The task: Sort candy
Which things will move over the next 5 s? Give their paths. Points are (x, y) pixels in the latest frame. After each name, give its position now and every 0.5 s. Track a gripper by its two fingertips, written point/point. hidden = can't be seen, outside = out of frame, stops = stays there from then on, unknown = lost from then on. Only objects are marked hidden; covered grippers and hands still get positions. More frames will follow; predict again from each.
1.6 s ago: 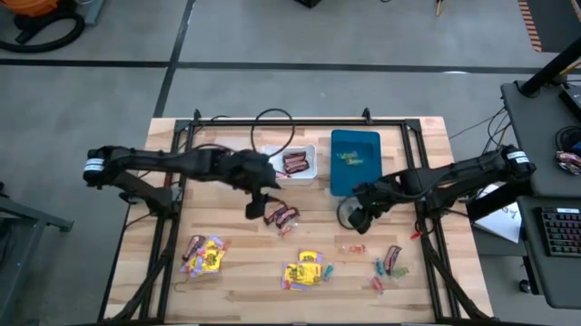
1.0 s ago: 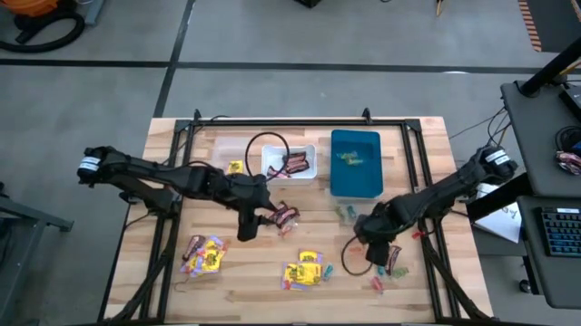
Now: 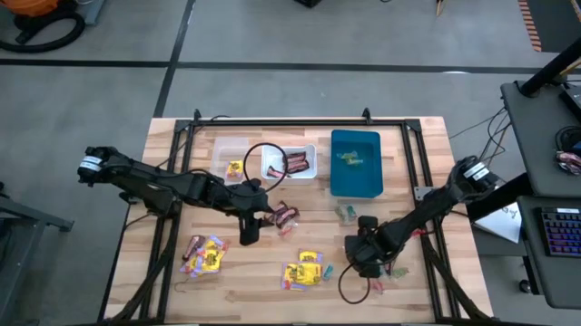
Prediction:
robot's left gripper: (274, 213)/(274, 224) (274, 213)/(274, 224) (274, 213)/(274, 224) (273, 211)/(274, 221) (273, 210)/(274, 221) (273, 210)/(274, 221) (255, 225)/(257, 234) (225, 244)/(230, 253) (211, 257)/(217, 265) (209, 257)/(216, 264) (213, 261)/(213, 262)
robot's right gripper: (360, 255)/(360, 244) (360, 253)/(359, 248) (346, 246)/(346, 245) (334, 188)/(334, 188) (365, 144)/(365, 144) (367, 149)/(370, 144) (350, 179)/(352, 174) (354, 227)/(355, 220) (352, 242)/(353, 233) (351, 241)/(352, 232) (348, 237)/(350, 228)

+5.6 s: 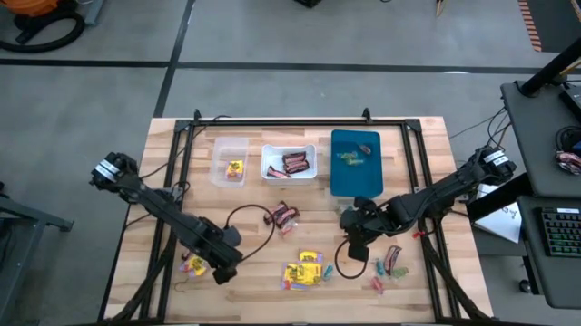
yellow candy packet: hidden (240, 222) (237, 177) (234, 158) (234, 160) (235, 163) (232, 161) stops
robot's left gripper: (221, 258)/(221, 258) (242, 234)/(242, 234) (250, 186)/(250, 186) (239, 152)/(239, 152) (235, 160)/(235, 160) (233, 159)/(233, 159) (229, 156)/(233, 162) (240, 159)/(245, 166) (260, 181)/(262, 191) (265, 199)/(265, 209) (265, 199)/(265, 208)
robot's right gripper: (345, 237)/(346, 228) (328, 224)/(330, 216) (323, 232)/(324, 224) (324, 229)/(324, 222) (323, 203)/(325, 198) (322, 209)/(324, 200) (322, 221)/(325, 212) (336, 241)/(339, 234) (372, 249)/(376, 244) (398, 259)/(403, 255) (400, 264)/(408, 258)

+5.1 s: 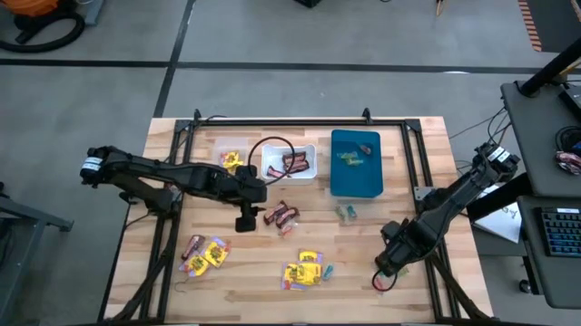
brown chocolate bar: hidden hidden hidden (350, 216) (330, 173) (314, 151) (304, 158) (300, 167) stops
robot's left gripper: (265, 199)/(265, 208) (266, 198)/(266, 208) (266, 198)/(266, 208) (268, 200)/(268, 210) (256, 205)/(257, 214) (243, 221)/(245, 231) (229, 231)/(233, 239) (217, 232)/(225, 242) (210, 240)/(220, 249) (214, 240)/(223, 247) (218, 239)/(225, 245)
robot's right gripper: (398, 264)/(406, 258) (388, 263)/(396, 259) (389, 257)/(389, 257) (358, 234)/(358, 234) (323, 172)/(323, 172) (311, 155)/(311, 155) (301, 161)/(305, 157) (305, 164)/(311, 156) (305, 169)/(311, 161) stops

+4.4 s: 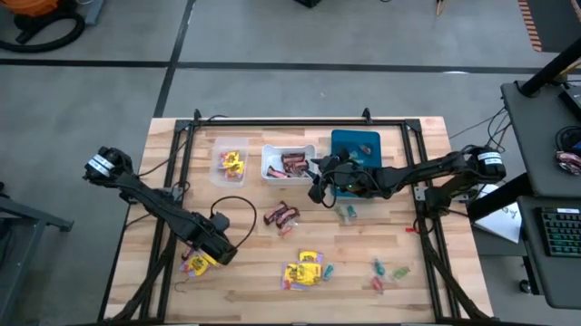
yellow candy packet: (216, 252) hidden hidden hidden hidden hidden (233, 158) stops
robot's left gripper: (213, 240)/(223, 249) (217, 240)/(225, 246) (222, 241)/(224, 243) (230, 228)/(230, 228) (237, 165)/(237, 165) (231, 144)/(231, 144) (229, 143)/(233, 145) (241, 154)/(245, 158) (263, 194)/(264, 201) stops
robot's right gripper: (305, 169)/(311, 161) (305, 169)/(311, 161) (306, 169)/(311, 161) (306, 171)/(312, 162) (310, 183)/(314, 174) (310, 187)/(315, 178) (310, 189)/(315, 180) (316, 205)/(320, 196) (343, 223)/(348, 218) (371, 255)/(377, 248) (380, 269)/(387, 263)

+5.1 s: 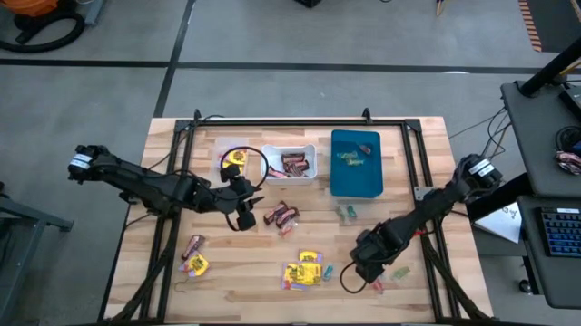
teal wrapped hard candy: hidden (379, 267) (379, 267) hidden hidden hidden hidden hidden (340, 168) stops
robot's left gripper: (262, 190)/(264, 196) (262, 190)/(264, 196) (262, 190)/(264, 196) (263, 190)/(265, 196) (263, 191)/(266, 197) (266, 196)/(269, 202) (267, 205)/(269, 211) (267, 213)/(269, 220) (269, 215)/(271, 225) (268, 213)/(272, 221) (269, 217)/(269, 217)
robot's right gripper: (378, 271)/(385, 264) (376, 270)/(381, 264) (376, 265)/(377, 264) (355, 243)/(355, 242) (345, 168)/(346, 167) (350, 157)/(355, 154) (347, 161)/(354, 157) (341, 177)/(348, 172) (336, 189)/(342, 182) stops

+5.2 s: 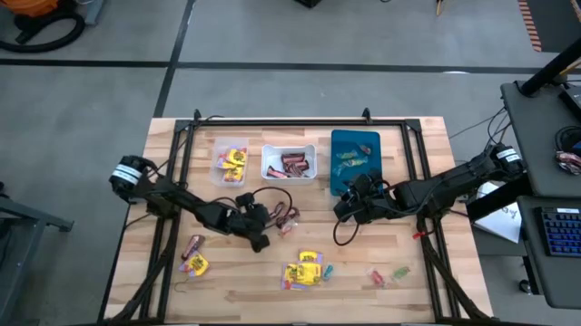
brown chocolate bar: (275, 213) (276, 195) (274, 182) (272, 172) (269, 161) (271, 160) (273, 163) stops
robot's left gripper: (269, 218)/(270, 219) (271, 204)/(271, 205) (268, 169)/(268, 170) (266, 167)/(267, 167) (267, 167)/(268, 167) (265, 165)/(270, 169) (268, 169)/(273, 175) (271, 184)/(275, 193) stops
robot's right gripper: (336, 189)/(342, 183) (336, 189)/(342, 183) (336, 189)/(342, 183) (336, 189)/(342, 183) (336, 189)/(342, 183) (336, 189)/(342, 183) (333, 201)/(339, 195) (332, 220)/(337, 214) (339, 221)/(345, 214) (340, 220)/(344, 215) (340, 217)/(340, 217)

